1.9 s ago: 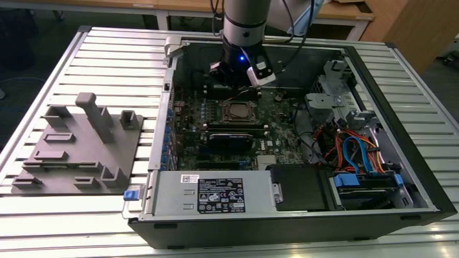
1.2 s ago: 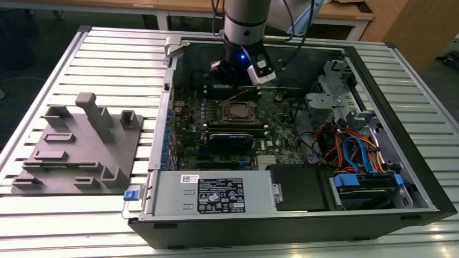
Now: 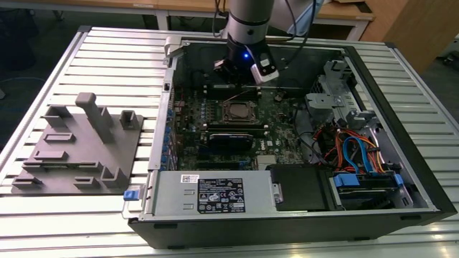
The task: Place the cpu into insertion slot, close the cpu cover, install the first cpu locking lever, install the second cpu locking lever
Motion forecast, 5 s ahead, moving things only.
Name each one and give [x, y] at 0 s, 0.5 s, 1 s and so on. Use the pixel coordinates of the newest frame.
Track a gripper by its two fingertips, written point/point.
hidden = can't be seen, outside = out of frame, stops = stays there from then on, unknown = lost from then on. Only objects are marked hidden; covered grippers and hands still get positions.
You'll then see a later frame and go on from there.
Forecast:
gripper: [236, 97]/[236, 97] [238, 98]/[238, 98] [239, 98]/[239, 98] [241, 98]/[241, 98] [242, 99]/[242, 99] [243, 100]/[243, 100] [243, 100]/[243, 100] stops

